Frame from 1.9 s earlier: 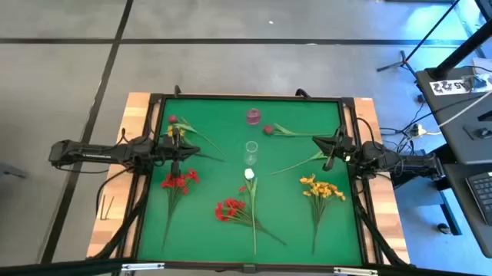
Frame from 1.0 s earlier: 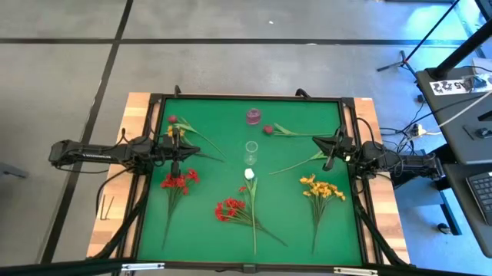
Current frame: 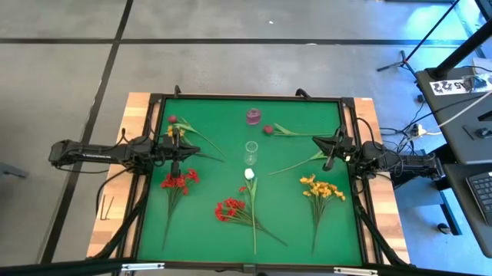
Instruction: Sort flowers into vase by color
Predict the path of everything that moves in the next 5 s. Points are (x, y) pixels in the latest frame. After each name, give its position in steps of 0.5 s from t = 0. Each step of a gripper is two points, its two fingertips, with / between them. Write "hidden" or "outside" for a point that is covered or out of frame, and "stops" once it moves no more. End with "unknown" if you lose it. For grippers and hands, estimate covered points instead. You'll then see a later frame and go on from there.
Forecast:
robot's left gripper: (200, 150)/(200, 150) (200, 150)/(200, 150) (200, 150)/(200, 150) (200, 150)/(200, 150) (200, 150)/(200, 150) (194, 130)/(194, 130) (197, 135)/(197, 135) (204, 145)/(204, 145) (202, 149)/(204, 149) (189, 149)/(192, 151) (171, 168)/(174, 170)

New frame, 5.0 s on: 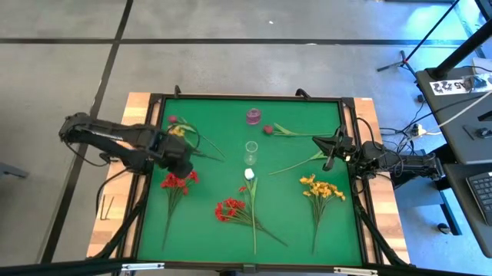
red flower bunch: (176, 191) (176, 191) (176, 190) (175, 190) (183, 173) (199, 151) (225, 128) (251, 106) (255, 109) (259, 115) (257, 125)
robot's left gripper: (171, 168)/(174, 170) (165, 194)/(171, 197) (167, 204)/(177, 207) (164, 202)/(174, 204) (175, 196)/(175, 196) (204, 155)/(205, 155) (236, 131)/(236, 131) (253, 119)/(253, 120) (257, 125)/(257, 125) (257, 123)/(259, 126) (249, 122)/(253, 130)

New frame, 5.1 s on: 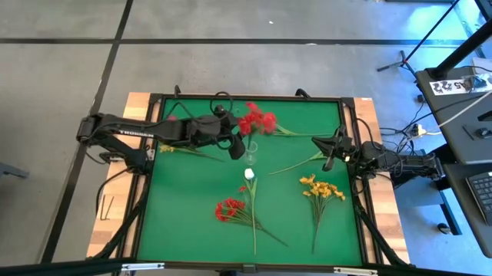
robot's left gripper: (247, 121)/(251, 130) (220, 127)/(227, 135) (199, 144)/(208, 148) (193, 153)/(201, 155) (209, 149)/(217, 152) (227, 148)/(232, 156) (227, 146)/(232, 153) (227, 145)/(232, 153) (227, 146)/(232, 154) stops
robot's right gripper: (312, 140)/(312, 139) (312, 140)/(312, 139) (312, 140)/(312, 139) (312, 140)/(312, 139) (312, 140)/(312, 139) (315, 137)/(315, 136) (317, 142)/(316, 141) (288, 185)/(288, 184) (271, 196)/(272, 192) (254, 195)/(259, 186) (252, 194)/(255, 188)

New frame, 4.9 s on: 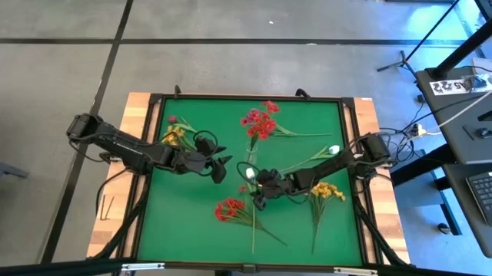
white tulip: (252, 194) (254, 193) (261, 177) (269, 134) (276, 91) (284, 48) (275, 55) (266, 63) (258, 71) (252, 74) (251, 73)
robot's right gripper: (251, 194)/(256, 188) (253, 190)/(253, 189) (262, 174)/(262, 173) (301, 118)/(301, 118) (305, 66)/(305, 66) (285, 52)/(285, 52) (268, 66)/(268, 66) (260, 76)/(260, 76) (261, 74)/(261, 74) (256, 79)/(256, 79) (256, 79)/(257, 77)

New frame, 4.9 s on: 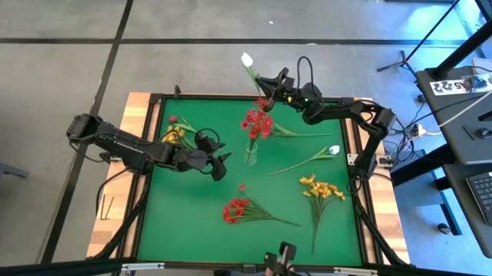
white tulip: (251, 73) (250, 71) (249, 72) (250, 68) (242, 70) (239, 73) (240, 72) (239, 73) (238, 78) (238, 83) (241, 87)
robot's right gripper: (256, 79)/(256, 78) (253, 75)/(254, 73) (252, 75)/(253, 73) (255, 70)/(255, 70) (244, 71)/(244, 71) (245, 77)/(245, 77) (246, 73)/(246, 73) (244, 76)/(244, 76) (243, 79)/(243, 79) (241, 85)/(241, 84) (246, 89)/(246, 89)

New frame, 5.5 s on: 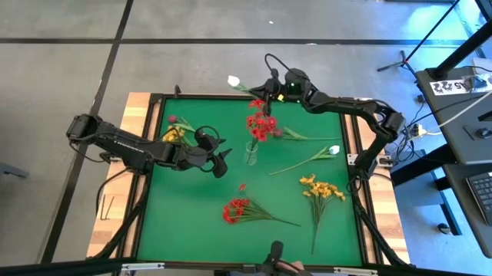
white tulip: (244, 91) (248, 92) (245, 96) (244, 100) (244, 100) (244, 100) (244, 100) (241, 100) (236, 97) (231, 98) (225, 99)
purple glass vase: (269, 123) (270, 123) (270, 123) (270, 123) (270, 123) (270, 123) (270, 123) (268, 123) (265, 122) (261, 122) (257, 122)
robot's right gripper: (250, 91)/(250, 91) (251, 95)/(253, 91) (262, 92)/(265, 84) (280, 86)/(285, 77) (294, 100)/(297, 95) (286, 118)/(286, 118) (283, 123)/(283, 123) (275, 127)/(275, 127) (269, 124)/(269, 124) (264, 122)/(264, 122) (260, 121)/(260, 121)

